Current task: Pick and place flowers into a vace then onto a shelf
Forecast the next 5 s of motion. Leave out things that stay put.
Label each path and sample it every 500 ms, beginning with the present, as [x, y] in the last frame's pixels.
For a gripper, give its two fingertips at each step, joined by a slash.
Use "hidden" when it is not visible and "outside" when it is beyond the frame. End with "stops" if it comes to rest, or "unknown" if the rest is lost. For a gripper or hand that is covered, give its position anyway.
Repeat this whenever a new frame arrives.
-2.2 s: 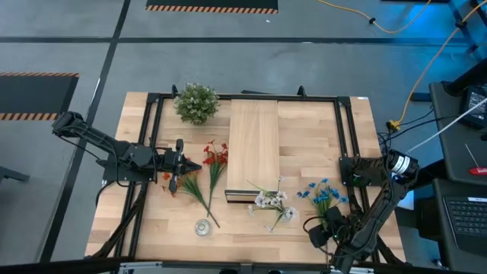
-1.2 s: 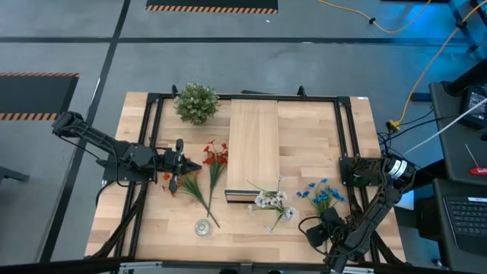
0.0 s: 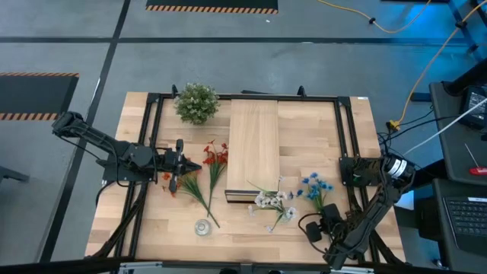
blue flower bunch: [315, 196] [312, 181] [310, 168] [310, 158] [296, 169] [292, 183] [303, 190] [314, 197] [322, 203] [317, 208] [311, 207]
robot's right gripper: [324, 219]/[324, 219] [322, 206]/[323, 206] [316, 182]/[316, 181] [312, 175]/[312, 175] [304, 184]/[304, 184] [307, 193]/[307, 192] [307, 202]/[307, 201] [310, 208]/[310, 207] [314, 205]/[314, 205] [305, 209]/[305, 208] [297, 209]/[297, 209]

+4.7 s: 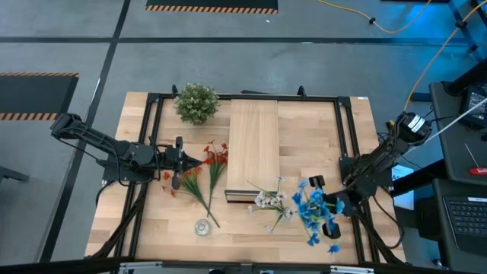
blue flower bunch: [316, 211] [307, 204] [304, 202] [299, 203] [302, 209] [296, 211] [294, 210] stops
robot's right gripper: [301, 213]/[301, 213] [295, 206]/[295, 205] [294, 206]/[294, 206] [292, 206]/[292, 206] [293, 209]/[293, 208] [289, 211]/[289, 211] [291, 213]/[291, 213] [289, 215]/[289, 215] [288, 216]/[288, 215] [289, 216]/[289, 209] [294, 217]/[295, 205]

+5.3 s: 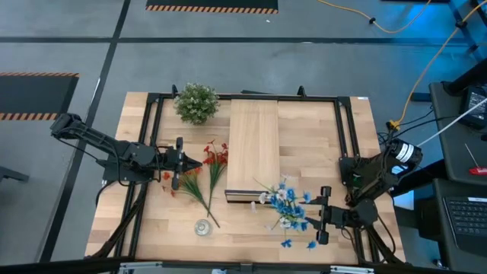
robot's left gripper: [203, 165]/[203, 165] [203, 165]/[203, 165] [203, 163]/[203, 164] [202, 156]/[202, 156] [203, 157]/[203, 157] [203, 157]/[203, 157] [203, 156]/[203, 156] [202, 155]/[202, 155] [202, 147]/[204, 156] [204, 144]/[207, 155] [204, 159]/[209, 170]
robot's right gripper: [299, 216]/[300, 204] [304, 211]/[306, 201] [305, 187]/[306, 186] [299, 162]/[299, 162] [300, 145]/[300, 145] [314, 126]/[314, 126] [289, 127]/[289, 127] [289, 122]/[289, 122] [294, 141]/[294, 141] [298, 145]/[298, 145] [296, 147]/[296, 147]

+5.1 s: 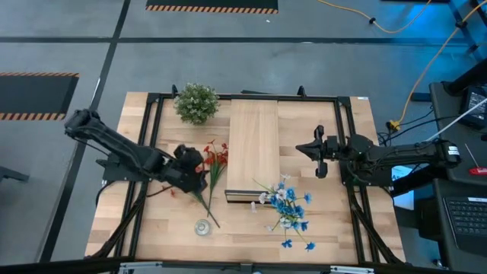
robot's left gripper: [204, 161]/[210, 170] [202, 169]/[209, 176] [206, 174]/[214, 181] [209, 178]/[217, 185] [210, 178]/[217, 186] [211, 177]/[217, 184] [211, 179]/[216, 184] [212, 180]/[215, 183] [212, 181]/[212, 181] [210, 181]/[211, 182] [209, 179]/[213, 183]

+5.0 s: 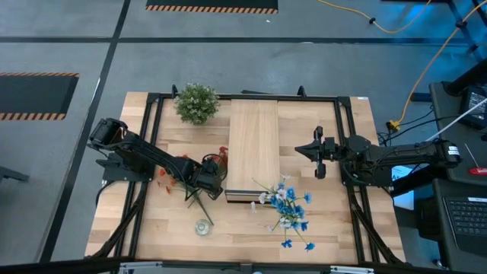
red flower bunch: [217, 169] [216, 169] [216, 170] [215, 166] [212, 159] [209, 145] [209, 140] [215, 155] [237, 209] [227, 210] [217, 221]
robot's left gripper: [209, 179]/[213, 183] [207, 179]/[212, 184] [208, 180]/[210, 182] [208, 180]/[208, 180] [204, 170]/[204, 170] [195, 157]/[196, 157] [198, 150]/[198, 150] [201, 167]/[201, 168] [220, 203]/[220, 203] [220, 204]/[220, 205] [212, 213]/[212, 213]

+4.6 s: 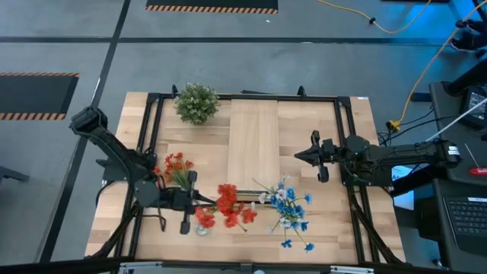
red flower bunch: [225, 208] [215, 224] [207, 237] [212, 238] [209, 233] [213, 224] [216, 230] [217, 233] [218, 228] stops
robot's left gripper: [217, 204]/[217, 205] [213, 215]/[213, 215] [206, 232]/[206, 233] [210, 232]/[210, 233] [207, 230]/[207, 230] [210, 225]/[210, 225] [211, 230]/[211, 231] [212, 232]/[212, 232] [213, 231]/[213, 232] [213, 224]/[213, 230] [208, 227]/[208, 234]

